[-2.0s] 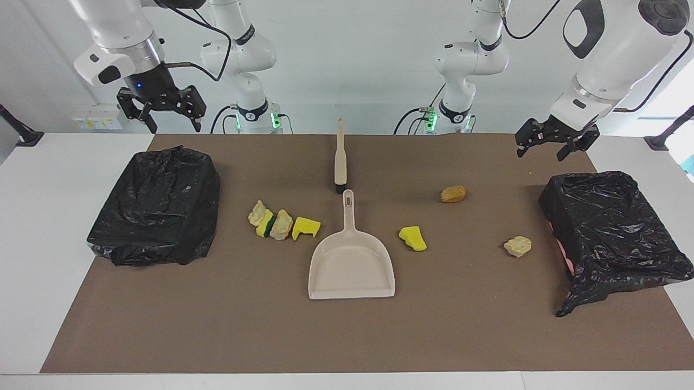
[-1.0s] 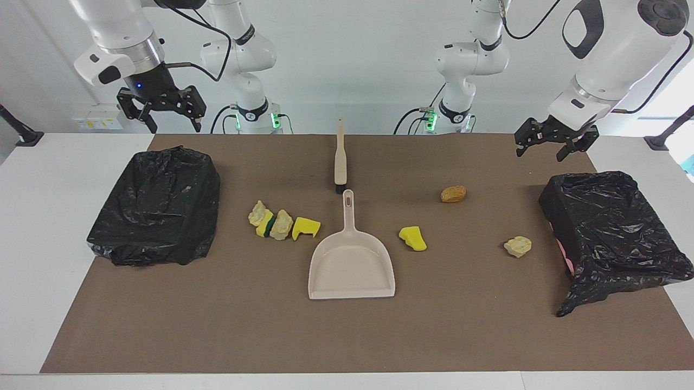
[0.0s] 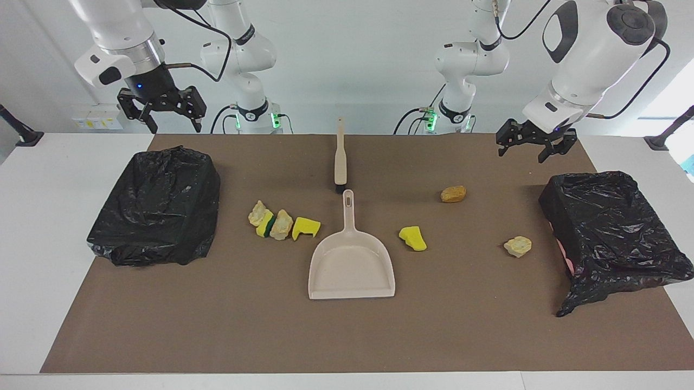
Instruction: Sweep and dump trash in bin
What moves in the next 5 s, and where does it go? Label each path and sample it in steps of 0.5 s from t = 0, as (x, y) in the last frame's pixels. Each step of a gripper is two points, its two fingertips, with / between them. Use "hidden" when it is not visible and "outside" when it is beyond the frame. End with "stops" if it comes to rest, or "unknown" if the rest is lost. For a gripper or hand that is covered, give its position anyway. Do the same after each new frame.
beige hand brush: (340, 158) (340, 158) (340, 158) (340, 158) (340, 158) (340, 158) (340, 158) (340, 158) (345, 158) (354, 159) (389, 178)
robot's left gripper: (502, 154)/(539, 159) (482, 151)/(518, 156) (443, 150)/(477, 153) (389, 152)/(420, 153) (358, 132)/(387, 135) (332, 132)/(358, 135) (326, 143)/(350, 143) (328, 144)/(349, 143) (334, 142)/(347, 141) (343, 140)/(350, 140) (375, 154)/(382, 153)

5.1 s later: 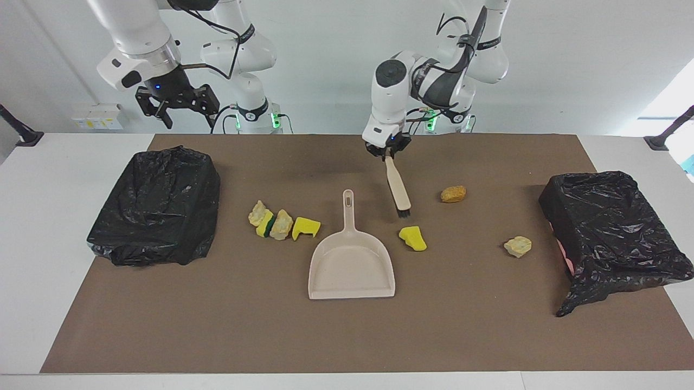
beige hand brush: (397, 182) (454, 219) (515, 243) (543, 238) (513, 232) (471, 224) (445, 216) (454, 205) (470, 185) (465, 175) (445, 187)
beige dustpan: (350, 259) (350, 259) (350, 259) (350, 259) (352, 259) (355, 258) (345, 256) (339, 236) (345, 217) (356, 211) (362, 214)
brown bread roll: (453, 194) (453, 194) (453, 194) (453, 194) (453, 194) (453, 194) (453, 194) (453, 194) (453, 194) (450, 195) (439, 201)
pale bread chunk: (517, 246) (517, 246) (517, 246) (516, 246) (497, 243) (456, 237) (430, 231) (424, 229) stops
robot's left gripper: (384, 160)/(391, 159) (438, 193)/(446, 191) (497, 218)/(505, 216) (534, 218)/(542, 216) (502, 207)/(510, 207) (465, 202)/(473, 202) (430, 192)/(437, 192) (439, 183)/(446, 181) (454, 166)/(460, 162) (443, 157)/(449, 152) (426, 170)/(432, 168)
robot's right gripper: (173, 126)/(212, 125) (228, 163)/(265, 162) (289, 204)/(322, 204) (334, 215)/(365, 213) (335, 215)/(362, 214) (346, 215)/(356, 215) (328, 217)/(338, 214) (293, 208)/(300, 201) (297, 205)/(300, 197) (317, 199)/(319, 191) (321, 204)/(324, 196)

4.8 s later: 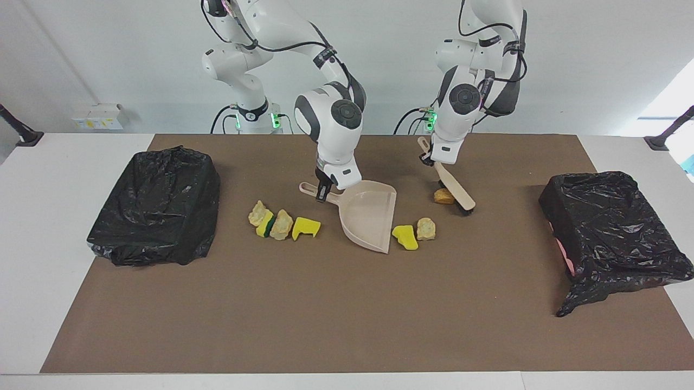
beige hand brush: (449, 181) (438, 195) (447, 205) (440, 209) (391, 198) (416, 207) (439, 210) (428, 198) (391, 178) (386, 177) (384, 176)
beige dustpan: (362, 212) (363, 215) (363, 217) (363, 217) (364, 219) (364, 219) (342, 221) (277, 201) (181, 169) (129, 162) (128, 171)
brown bread roll: (446, 196) (429, 208) (422, 215) (414, 214) (352, 219) (354, 218) (333, 217) (267, 196) (171, 164) (117, 157) (123, 169)
yellow sponge chunk: (404, 236) (405, 238) (406, 238) (403, 238) (362, 234) (364, 238) (339, 242) (269, 223) (173, 188) (121, 180) (133, 189)
pale bread chunk: (425, 229) (424, 231) (423, 232) (416, 231) (368, 212) (365, 208) (344, 206) (281, 186) (188, 153) (134, 147) (139, 158)
robot's left gripper: (431, 165)/(437, 161) (421, 177)/(428, 176) (441, 184)/(449, 183) (434, 188)/(441, 188) (391, 175)/(398, 177) (394, 178)/(401, 179) (436, 188)/(443, 187) (420, 178)/(427, 177) (381, 158)/(388, 157) (376, 159)/(388, 157) (397, 178)/(423, 175)
robot's right gripper: (320, 201)/(323, 193) (321, 204)/(324, 197) (321, 204)/(324, 197) (321, 204)/(324, 197) (321, 204)/(325, 196) (322, 204)/(325, 196) (310, 205)/(315, 197) (231, 179)/(239, 171) (132, 146)/(141, 138) (69, 137)/(78, 129) (68, 150)/(74, 141)

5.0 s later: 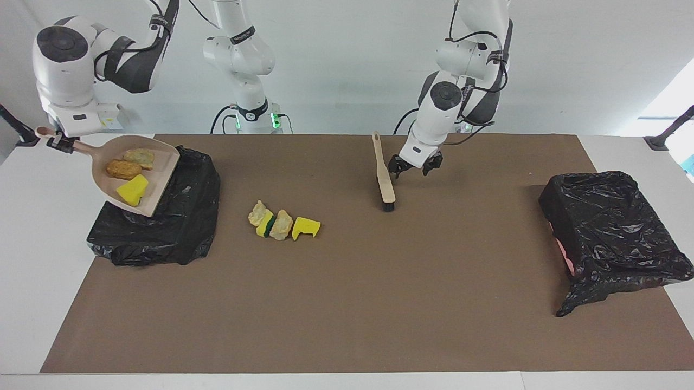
beige dustpan: (128, 171) (126, 170) (126, 168) (121, 143) (137, 120) (204, 147) (258, 182) (309, 228) (361, 262) (383, 273) (384, 274)
brown bread roll: (124, 169) (165, 182) (170, 185) (173, 179) stops
yellow sponge chunk: (133, 190) (157, 197) (163, 198) (169, 189) (157, 192) stops
pale bread chunk: (139, 158) (172, 173) (177, 167) stops
robot's left gripper: (397, 178)/(424, 175) (432, 195)/(460, 193) (486, 188)/(516, 190) (523, 165)/(559, 166) (537, 148)/(575, 149) (538, 148)/(576, 149) (534, 150)/(572, 152) (534, 150)/(572, 152) (527, 150)/(565, 153) (525, 154)/(563, 157) (520, 155)/(558, 158)
robot's right gripper: (68, 150)/(74, 142) (68, 155)/(72, 146) (68, 154)/(71, 143) (59, 124)/(62, 114) (75, 100)/(79, 89) (145, 116)/(152, 108) (219, 141)/(229, 136) (286, 177)/(297, 174) (350, 218)/(361, 216) (368, 225)/(379, 224) (364, 226)/(384, 224)

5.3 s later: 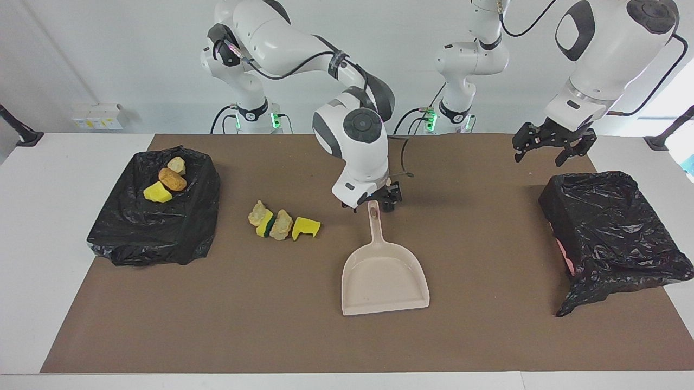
beige hand brush: (384, 175) (384, 175) (384, 175) (384, 175) (386, 175) (389, 173) (387, 171) (359, 158) (305, 158) (248, 179) (240, 204)
beige dustpan: (384, 274) (384, 274) (384, 274) (384, 274) (384, 274) (384, 274) (384, 274) (385, 274) (392, 286) (393, 280) (389, 256)
robot's left gripper: (519, 160)/(557, 164) (478, 196)/(514, 204) (435, 213)/(468, 223) (401, 219)/(433, 228) (377, 219)/(409, 225) (360, 229)/(390, 230) (365, 227)/(386, 228) (371, 229)/(381, 228) (393, 239)/(403, 241) (419, 239)/(429, 245) (437, 235)/(441, 245)
robot's right gripper: (356, 208)/(388, 205) (351, 148)/(382, 142) (362, 138)/(388, 130) (366, 151)/(390, 144) (369, 155)/(390, 147) (375, 157)/(382, 154) (370, 154)/(376, 151) (345, 137)/(352, 135) (298, 128)/(306, 126) (229, 149)/(238, 149) (238, 180)/(247, 180)

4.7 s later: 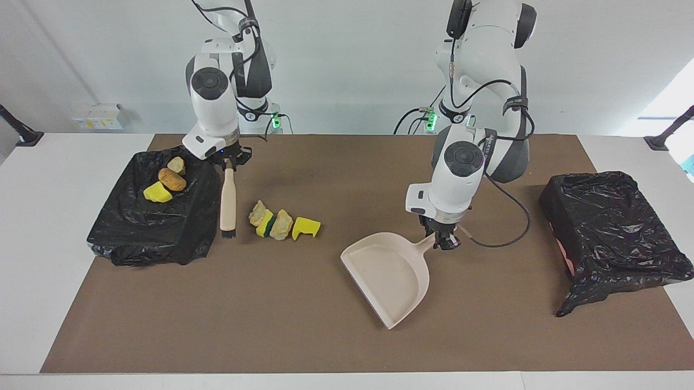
beige hand brush: (228, 197) (250, 209) (270, 209) (310, 204) (341, 196) (328, 182) (291, 206) (324, 176) (341, 163) (346, 164) (352, 166)
beige dustpan: (391, 272) (387, 243) (373, 223) (366, 217) (365, 219) (373, 231) (391, 240) (439, 235) (507, 227) (569, 214) (618, 203)
pale bread chunk: (257, 213) (263, 211) (284, 210) (326, 209) (354, 207) (354, 218) (368, 226) (415, 219) (482, 210) (542, 199) (590, 188)
yellow and green sponge piece: (266, 223) (267, 222) (285, 221) (325, 224) (359, 221) (368, 231) (386, 241) (432, 238) (502, 230) (566, 217) (616, 205)
pale bread chunk: (281, 225) (282, 225) (296, 227) (325, 240) (345, 243) (356, 250) (377, 263) (429, 265) (505, 258) (572, 245) (629, 232)
notched yellow sponge piece: (306, 227) (306, 227) (320, 234) (352, 238) (369, 233) (379, 244) (401, 253) (449, 251) (522, 243) (585, 229) (638, 216)
robot's left gripper: (430, 238)/(437, 246) (433, 230)/(435, 240) (417, 211)/(418, 219) (408, 206)/(410, 214) (408, 209)/(409, 217) (416, 218)/(419, 225) (434, 224)/(438, 232) (484, 222)/(489, 231) (554, 212)/(560, 222) (615, 198)/(623, 207) (668, 179)/(678, 187)
robot's right gripper: (226, 169)/(235, 169) (250, 181)/(258, 181) (271, 182)/(279, 183) (311, 179)/(318, 179) (342, 172)/(350, 172) (327, 155)/(336, 154) (281, 178)/(290, 176) (315, 151)/(323, 151) (335, 138)/(342, 137) (340, 140)/(347, 140) (347, 143)/(354, 143)

